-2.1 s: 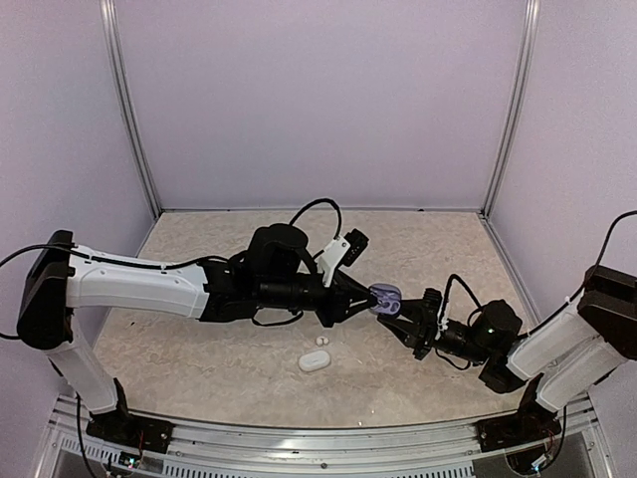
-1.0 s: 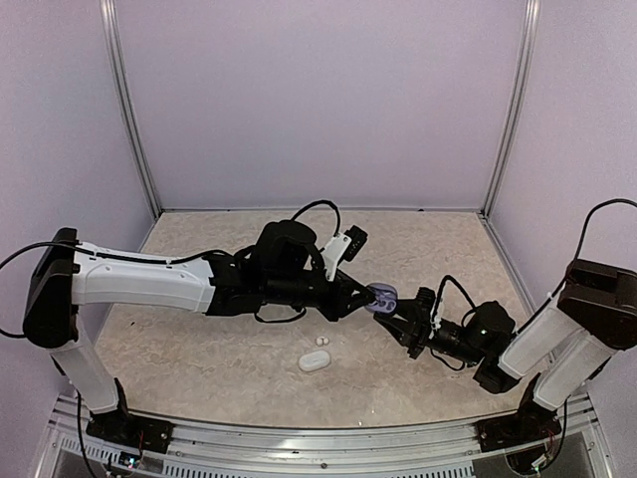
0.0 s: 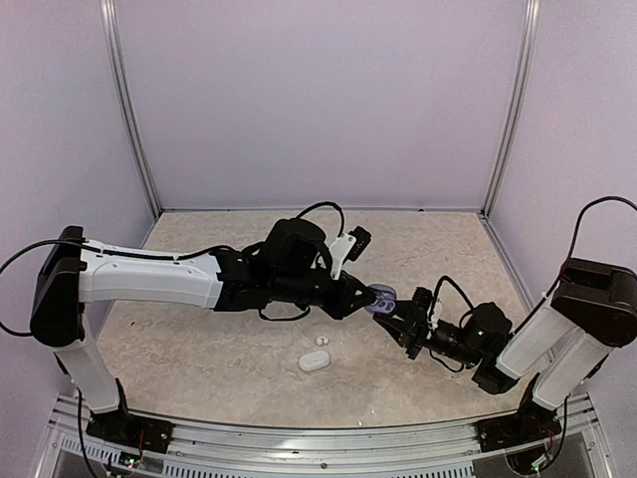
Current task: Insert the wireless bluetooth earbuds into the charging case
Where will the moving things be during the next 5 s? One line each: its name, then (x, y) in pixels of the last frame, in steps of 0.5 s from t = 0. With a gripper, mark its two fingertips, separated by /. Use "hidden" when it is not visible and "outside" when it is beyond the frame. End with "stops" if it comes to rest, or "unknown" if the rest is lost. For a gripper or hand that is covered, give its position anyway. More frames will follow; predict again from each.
purple charging case: (380, 299) (380, 298) (380, 299) (380, 299) (380, 300) (380, 300) (383, 300) (410, 273) (418, 268) stops
shiny purple earbud: (381, 303) (382, 302) (382, 303) (381, 303) (380, 302) (358, 335) (362, 364) (365, 365) (367, 365) (367, 366) hidden
robot's left gripper: (369, 295)/(374, 298) (369, 293)/(374, 296) (369, 296)/(376, 299) (367, 296)/(377, 300) (365, 294)/(377, 299) (361, 287)/(376, 292) (336, 289)/(351, 297) (334, 330)/(342, 340) (355, 358)/(364, 368) (367, 346)/(379, 356) (365, 356)/(377, 367)
robot's right gripper: (374, 316)/(380, 304) (375, 314)/(382, 303) (375, 315)/(381, 303) (375, 316)/(381, 304) (375, 315)/(381, 304) (374, 316)/(381, 305) (377, 316)/(384, 305) (403, 283)/(411, 273) (409, 283)/(417, 274) stops

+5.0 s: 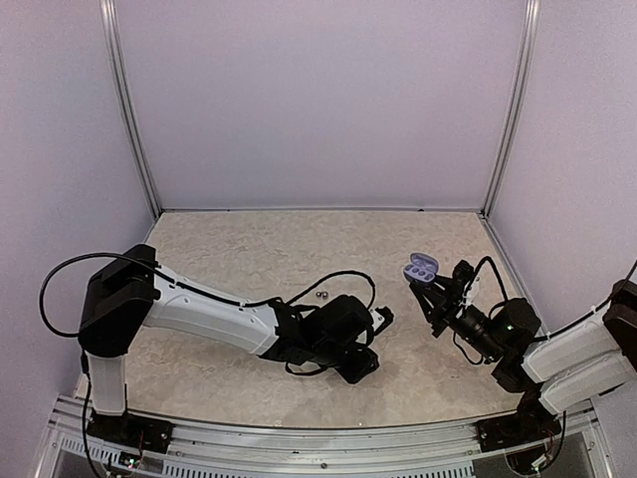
purple charging case: (421, 269) (421, 269) (421, 269) (421, 269) (420, 269) (404, 282) (387, 294) (373, 313) (366, 322) (364, 327) (363, 330)
shiny purple earbud: hidden hidden hidden hidden hidden hidden (360, 310) (366, 312) (369, 319) (372, 325) (372, 330)
robot's left gripper: (364, 357)/(376, 367) (363, 359)/(373, 368) (364, 360)/(372, 366) (365, 358)/(374, 366) (365, 363)/(371, 369) (358, 363)/(359, 364) (350, 320)/(350, 321) (360, 313)/(361, 314) (363, 324)/(364, 325) (365, 327)/(365, 328) (368, 331)/(368, 332)
robot's right gripper: (413, 282)/(421, 274) (413, 282)/(421, 274) (413, 283)/(421, 275) (413, 283)/(422, 274) (413, 283)/(422, 274) (412, 284)/(421, 275) (387, 299)/(392, 287) (374, 333)/(373, 320) (367, 339)/(367, 326) (366, 343)/(366, 330) (365, 347)/(365, 334)

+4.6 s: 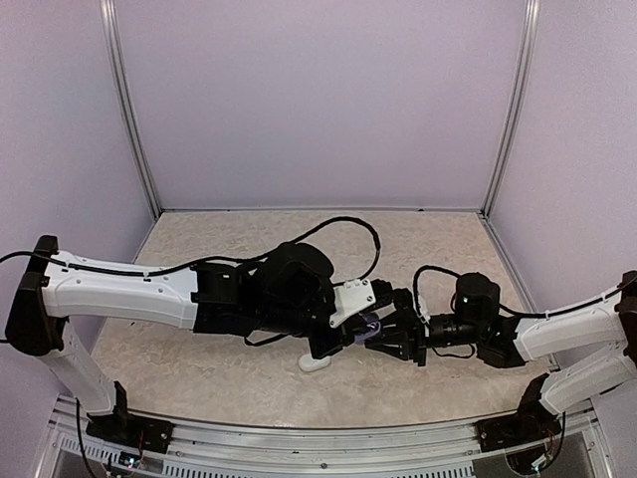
purple charging case: (363, 328) (362, 331) (365, 337) (369, 335) (369, 333) (367, 333) (366, 334) (366, 335) (367, 341) (369, 342) (378, 324)
shiny purple earbud: (372, 326) (371, 331) (374, 337) (379, 335) (378, 334) (376, 334) (376, 334) (377, 336) (378, 342) (379, 343) (386, 327)
robot's left gripper: (365, 329)/(366, 330) (368, 332)/(368, 333) (372, 338)/(372, 339) (375, 336)/(377, 342) (373, 330)/(377, 344) (370, 330)/(373, 344) (371, 329)/(373, 339) (373, 335)/(373, 337) (375, 345)/(375, 346) (376, 342)/(378, 356) (333, 265)/(357, 308)
robot's right gripper: (366, 344)/(366, 331) (365, 348)/(365, 335) (368, 354)/(367, 341) (371, 353)/(370, 340) (370, 351)/(370, 337) (368, 350)/(368, 336) (367, 351)/(366, 337) (366, 351)/(365, 337) (368, 359)/(367, 346) (369, 360)/(369, 346) (377, 338)/(377, 325)

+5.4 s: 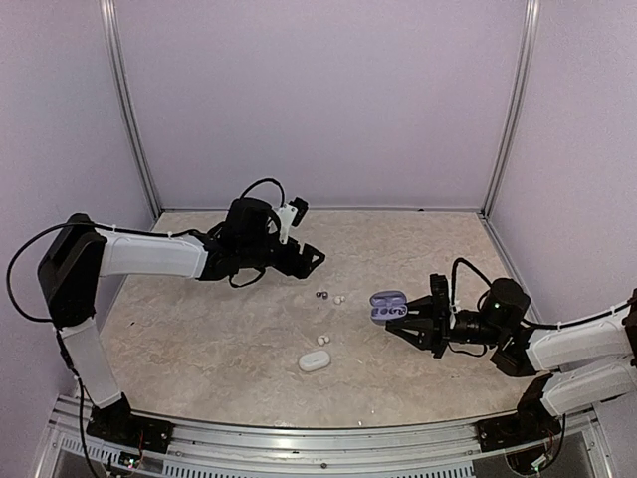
purple charging case: (388, 307) (390, 302) (390, 303) (389, 304) (388, 304) (389, 302) (390, 300) (392, 295) (391, 285) (383, 291) (385, 280)
shiny purple earbud: (397, 311) (399, 305) (399, 306) (397, 307) (396, 307) (397, 304) (398, 302) (400, 298) (398, 287) (391, 292) (393, 282)
robot's left gripper: (295, 244)/(322, 257) (307, 274)/(328, 284) (315, 287)/(330, 295) (281, 298)/(292, 303) (306, 278)/(319, 286) (309, 285)/(321, 291) (304, 282)/(315, 288) (306, 279)/(320, 286) (312, 264)/(325, 269) (305, 277)/(319, 282) (313, 278)/(327, 284)
robot's right gripper: (388, 324)/(389, 312) (390, 318)/(391, 307) (389, 319)/(391, 308) (388, 319)/(390, 308) (386, 322)/(388, 310) (388, 317)/(390, 306) (388, 316)/(390, 305) (390, 309)/(392, 298) (390, 297)/(393, 288) (379, 299)/(381, 290) (384, 296)/(386, 286)

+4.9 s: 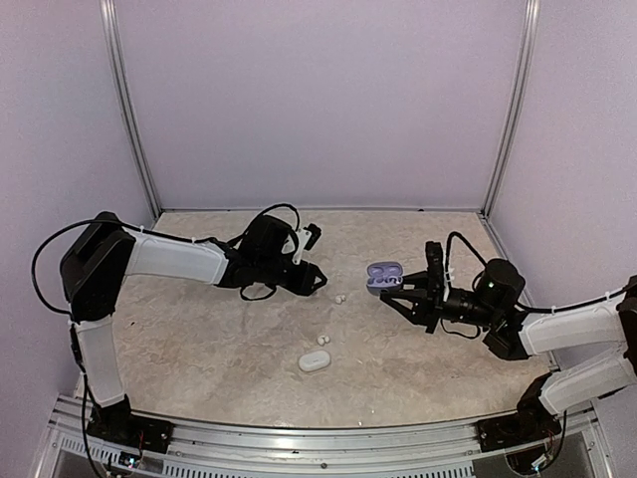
purple charging case: (384, 278) (387, 288) (389, 291) (389, 293) (389, 293) (389, 293) (388, 294) (388, 295) (388, 295) (390, 299) (396, 314)
shiny purple earbud: (392, 280) (395, 290) (397, 292) (397, 294) (397, 294) (397, 294) (396, 295) (396, 296) (396, 296) (398, 301) (405, 317)
shiny purple earbud: hidden hidden hidden hidden hidden hidden hidden hidden (308, 290) (307, 294) (326, 307)
robot's left gripper: (311, 276)/(325, 282) (318, 276)/(331, 282) (318, 284)/(330, 289) (309, 284)/(320, 288) (306, 287)/(314, 290) (304, 287)/(313, 290) (303, 285)/(312, 289) (305, 283)/(311, 285) (307, 284)/(311, 285) (303, 286)/(304, 286) (321, 289)/(322, 290)
robot's right gripper: (383, 294)/(385, 284) (386, 303)/(388, 293) (388, 307)/(390, 297) (388, 308)/(391, 298) (388, 308)/(391, 298) (388, 308)/(391, 299) (387, 310)/(390, 300) (387, 310)/(390, 301) (387, 310)/(390, 301) (390, 312)/(392, 301) (401, 329)/(400, 315)

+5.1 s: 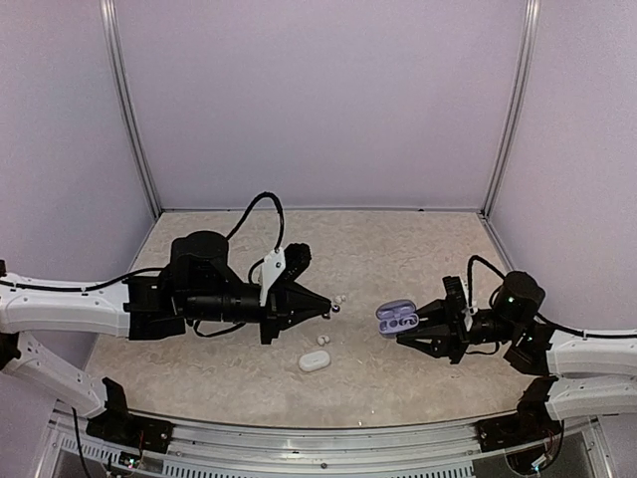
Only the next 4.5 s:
purple charging case: (397, 318) (374, 332) (365, 341) (366, 339) (367, 337) (367, 338) (366, 337) (365, 328) stops
shiny purple earbud: (407, 322) (383, 334) (374, 341) (375, 340) (376, 338) (376, 339) (375, 339) (375, 331) stops
shiny purple earbud: (331, 311) (357, 338) (358, 348) (357, 346) (359, 344) (359, 345) (359, 344) (357, 336) stops
robot's left gripper: (328, 305)/(328, 306) (357, 338)/(357, 339) (358, 343)/(358, 345) (354, 340)/(354, 341) (354, 340)/(354, 341) (358, 343)/(358, 344) (358, 337)/(360, 351) (331, 300)/(338, 335) (338, 318)/(344, 352) (348, 337)/(351, 369)
robot's right gripper: (398, 338)/(396, 324) (377, 355)/(373, 342) (366, 363)/(362, 349) (368, 359)/(364, 345) (369, 356)/(366, 342) (369, 357)/(366, 343) (369, 356)/(366, 343) (369, 349)/(366, 334) stops

